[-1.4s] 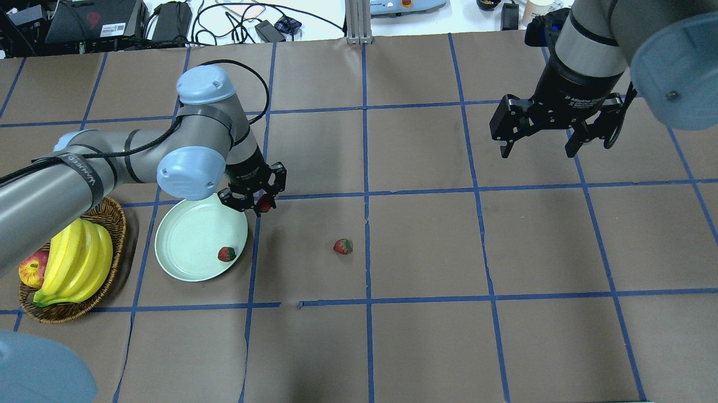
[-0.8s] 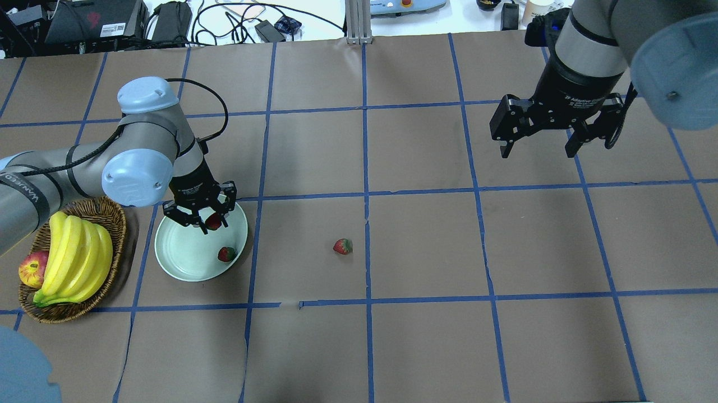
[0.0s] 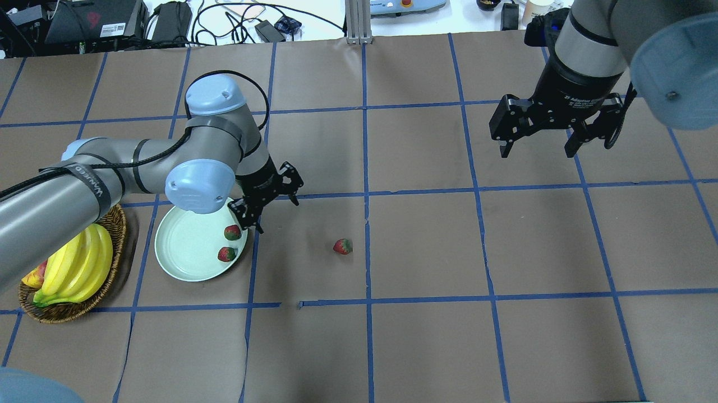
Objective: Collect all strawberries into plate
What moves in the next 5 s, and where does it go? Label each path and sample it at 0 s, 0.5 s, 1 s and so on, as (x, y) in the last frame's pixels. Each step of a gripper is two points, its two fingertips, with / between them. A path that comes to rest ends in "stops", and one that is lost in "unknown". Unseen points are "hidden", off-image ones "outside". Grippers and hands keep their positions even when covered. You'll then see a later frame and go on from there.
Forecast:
red strawberry: (342, 246) (342, 246) (342, 246) (342, 246) (342, 245) (328, 227) (262, 211) (225, 220) (217, 240) (210, 259) (210, 259)
robot's left gripper: (260, 230)/(292, 205) (317, 243)/(343, 213) (326, 256)/(353, 227) (326, 259)/(353, 231) (334, 255)/(348, 241) (326, 232)/(336, 223) (255, 212)/(267, 203) (202, 221)/(218, 215) (189, 221)/(222, 210) (193, 183)/(240, 168) (203, 142)/(259, 136)

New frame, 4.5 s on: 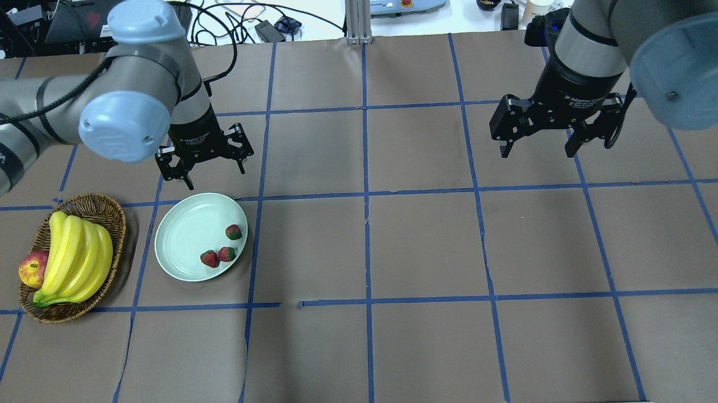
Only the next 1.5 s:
robot's left gripper: (193, 186)/(240, 171) (203, 144)/(259, 137) (193, 119)/(252, 117) (165, 106)/(226, 101)

